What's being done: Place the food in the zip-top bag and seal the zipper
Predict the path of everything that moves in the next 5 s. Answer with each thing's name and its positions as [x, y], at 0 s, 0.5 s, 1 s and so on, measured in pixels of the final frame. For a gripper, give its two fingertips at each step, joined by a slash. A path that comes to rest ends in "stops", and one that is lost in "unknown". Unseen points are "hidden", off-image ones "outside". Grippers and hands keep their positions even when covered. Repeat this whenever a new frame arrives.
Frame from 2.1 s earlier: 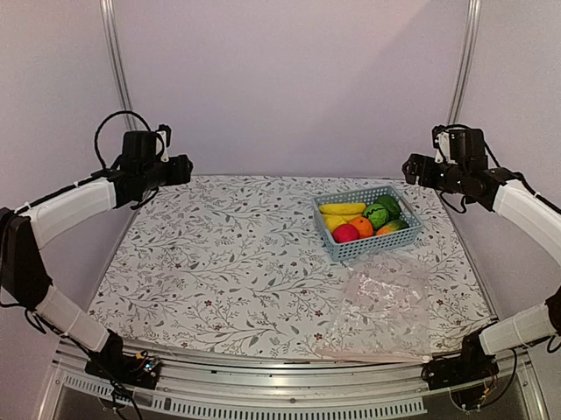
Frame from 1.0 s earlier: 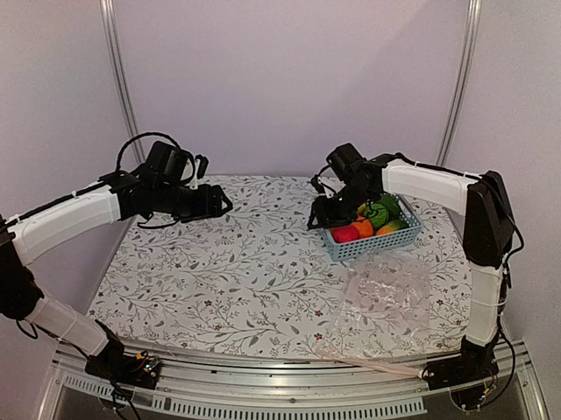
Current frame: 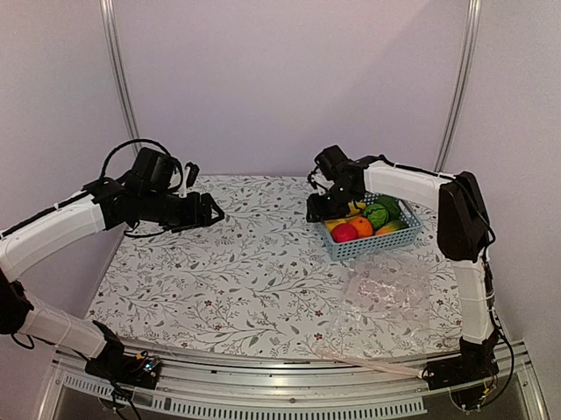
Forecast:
blue plastic basket: [366, 224] [337, 231] [287, 242] [274, 248] stops
clear zip-top bag: [382, 312] [382, 312] [382, 312] [382, 312] [382, 312] [382, 312] [380, 309] [377, 305] [374, 236] [353, 222] [343, 214]
yellow banana bunch: [343, 211] [313, 220] [261, 236] [248, 248] stops
small striped watermelon: [376, 216] [346, 220] [296, 226] [282, 232] stops
orange: [360, 228] [337, 235] [297, 246] [282, 254] stops
yellow pear: [335, 224] [310, 235] [268, 254] [256, 267] stops
red apple: [345, 234] [327, 245] [297, 262] [287, 271] stops
green-orange mango: [392, 229] [365, 231] [320, 233] [305, 238] stops
dark green pepper: [387, 208] [351, 210] [291, 213] [276, 218] stops
robot's left gripper: [202, 221]/[224, 217] [201, 226]/[223, 221] [199, 225]/[221, 221] [204, 220]/[226, 217] [214, 210]/[235, 209] [220, 220]/[241, 220] [214, 226]/[235, 226] [209, 219]/[232, 218] [264, 177]/[289, 174] [307, 186]/[330, 184] [317, 194]/[327, 192]
robot's right gripper: [308, 221]/[323, 218] [306, 232]/[308, 231] [261, 269]/[263, 267] [257, 284]/[266, 271] [335, 338]/[343, 328] [376, 374]/[385, 362] [382, 369]/[388, 360] [369, 335]/[369, 335] [355, 231]/[356, 231] [338, 212]/[338, 211] [333, 209]/[333, 209]

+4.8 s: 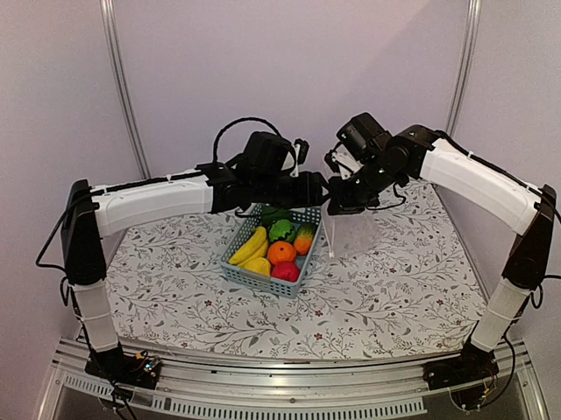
clear zip-top bag: [348, 219] [334, 204] [330, 198] [340, 196] [355, 193] [385, 171] [390, 207] [386, 223] [382, 223] [380, 222] [375, 217]
yellow banana bunch: [249, 249] [249, 249] [249, 249] [249, 249] [249, 249] [249, 249] [249, 249] [249, 249] [249, 249] [249, 247] [252, 211]
robot's left gripper: [312, 195]/[332, 193] [315, 196]/[315, 196] [323, 188]/[323, 188] [320, 193]/[320, 193] [319, 183]/[340, 178] [273, 179]/[300, 179] [241, 232]/[266, 234] [249, 227]/[266, 232] [250, 237]/[261, 242] [252, 241]/[260, 244] [250, 194]/[259, 195]
robot's right gripper: [330, 212]/[331, 212] [350, 198]/[352, 198] [332, 187]/[346, 188] [360, 180]/[362, 180] [377, 174]/[377, 174] [407, 160]/[408, 160] [384, 203]/[384, 203] [368, 214]/[368, 214] [365, 214]/[365, 214] [364, 214]/[365, 214] [363, 206]/[363, 206]

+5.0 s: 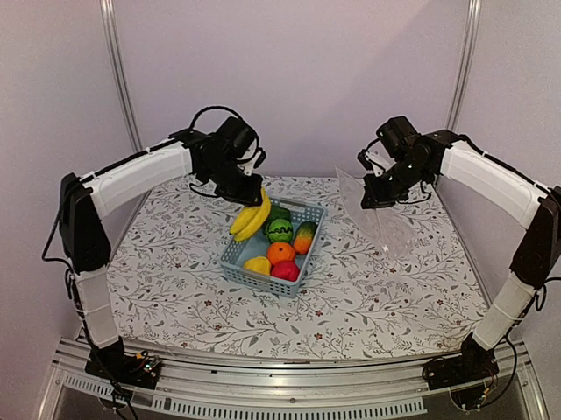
clear zip-top bag: [375, 217] [371, 211] [360, 207] [359, 205] [358, 201] [358, 185] [358, 184] [400, 167] [403, 208] [398, 219] [396, 220]
yellow banana bunch: [251, 216] [277, 145] [313, 130] [330, 137] [333, 149] [348, 172] [352, 200] [394, 207] [420, 236] stops
robot's left gripper: [250, 201]/[259, 203] [265, 133]/[273, 130] [306, 125]/[311, 120] [315, 132]/[321, 126] [318, 142]/[325, 138] [321, 146]/[345, 138] [276, 135]/[300, 129] [242, 201]/[262, 199] [255, 226]/[275, 226] [260, 231]/[291, 227] [265, 231]/[295, 226]
robot's right gripper: [363, 206]/[364, 206] [358, 200]/[358, 200] [350, 189]/[350, 189] [348, 180]/[348, 180] [353, 170]/[353, 170] [357, 156]/[357, 156] [357, 173]/[357, 173] [420, 145]/[420, 145] [396, 189]/[397, 189] [378, 199]/[378, 199] [376, 200]/[377, 200]

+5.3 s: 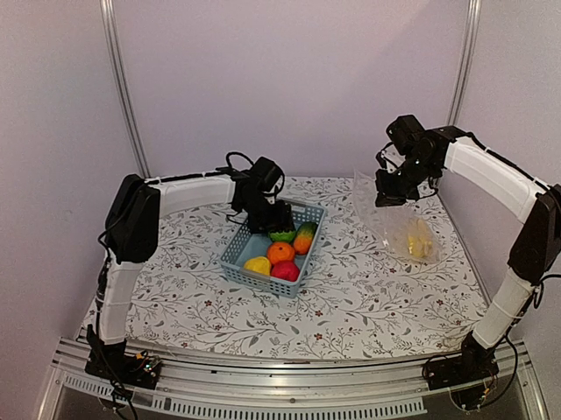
clear zip-top bag: [395, 220] [394, 220] [389, 218] [384, 220] [380, 219] stops
yellow banana bunch: [419, 240] [417, 240] [410, 240] [405, 240] [402, 240] stops
small striped watermelon: [281, 231] [292, 206] [338, 170] [350, 192] [369, 218] [395, 237] [391, 235] stops
robot's left gripper: [268, 231]/[291, 228] [273, 197]/[295, 192] [330, 171]/[346, 169] [339, 193]/[356, 189] [325, 190]/[352, 186] [271, 159]/[298, 155] [253, 202]/[282, 205] [254, 232]/[282, 235] [262, 245]/[289, 245] [270, 252]/[296, 254] [271, 252]/[293, 254]
robot's right gripper: [377, 205]/[377, 205] [377, 204]/[377, 204] [371, 194]/[371, 194] [370, 196]/[371, 196] [367, 196]/[367, 196] [372, 190]/[372, 190] [370, 195]/[371, 196] [369, 196]/[369, 196] [369, 201]/[369, 201] stops

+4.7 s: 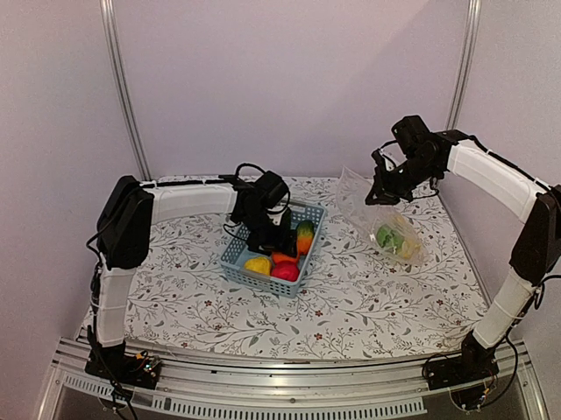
clear zip-top bag: [379, 218] [380, 218] [380, 218] [378, 217] [374, 219] [372, 222] [371, 223] [371, 221] [377, 204] [396, 188] [396, 197]
yellow banana bunch: [401, 241] [401, 241] [401, 241] [398, 241] [393, 241] [391, 241] [388, 241] [385, 240] [380, 233] [392, 218] [396, 223]
small striped watermelon: [389, 237] [390, 237] [389, 238] [390, 237] [384, 239] [379, 239] [377, 233] [377, 230] [378, 223] [394, 210] [397, 214]
orange: [285, 254] [287, 242] [308, 201] [344, 189] [345, 199] [350, 212] [391, 252] [386, 253] [382, 246] [397, 232] [400, 237]
robot's left gripper: [271, 254]/[296, 256] [270, 246]/[292, 248] [287, 202]/[308, 203] [331, 184]/[350, 188] [330, 197]/[350, 202] [327, 202]/[350, 207] [327, 190]/[354, 194] [323, 162]/[349, 167] [254, 155]/[288, 156] [248, 156]/[280, 157] [238, 191]/[270, 193]
robot's right gripper: [367, 202]/[368, 202] [369, 203]/[369, 203] [367, 204]/[367, 204] [364, 198]/[364, 198] [363, 194]/[363, 194] [361, 195]/[361, 195] [360, 194]/[360, 194] [361, 194]/[362, 194] [387, 177]/[387, 178] [415, 155]/[415, 155] [409, 177]/[409, 177]

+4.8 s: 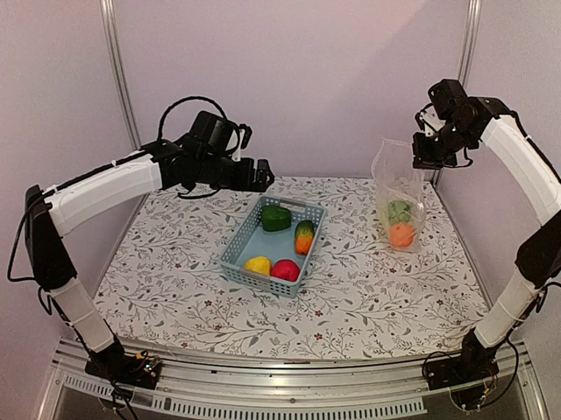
clear zip-top bag: [399, 194] [390, 201] [383, 207] [383, 207] [382, 209] [382, 209] [382, 209] [383, 209] [383, 208] [374, 211] [368, 214]
yellow banana bunch: [397, 222] [395, 226] [393, 228] [392, 228] [390, 228] [390, 228] [390, 228] [390, 228] [391, 228] [387, 229] [384, 229]
small striped watermelon: [399, 213] [394, 216] [391, 218] [391, 218] [390, 220] [390, 220] [390, 220] [390, 220] [390, 219] [384, 221] [380, 222]
orange: [401, 235] [397, 240] [393, 243] [392, 243] [391, 243] [391, 243] [391, 243] [391, 243] [391, 243] [383, 245] [380, 247]
yellow pear: [256, 267] [256, 267] [256, 267] [256, 267] [256, 267] [256, 267] [255, 266] [256, 259] [263, 237] [296, 170] [332, 165]
robot's left gripper: [238, 179]/[272, 180] [247, 199]/[274, 202] [251, 226]/[276, 231] [254, 247]/[275, 255] [247, 256]/[274, 270] [246, 260]/[271, 273] [247, 262]/[270, 274] [249, 260]/[267, 270] [253, 226]/[273, 235] [282, 153]/[303, 155] [326, 155]/[343, 157]
robot's right gripper: [416, 165]/[416, 166] [391, 183]/[391, 183] [384, 184]/[384, 184] [382, 185]/[383, 185] [381, 192]/[381, 192] [381, 193]/[381, 193] [381, 193]/[381, 193] [381, 193]/[381, 193] [380, 190]/[381, 190] [364, 190]/[365, 190] [358, 192]/[358, 192]

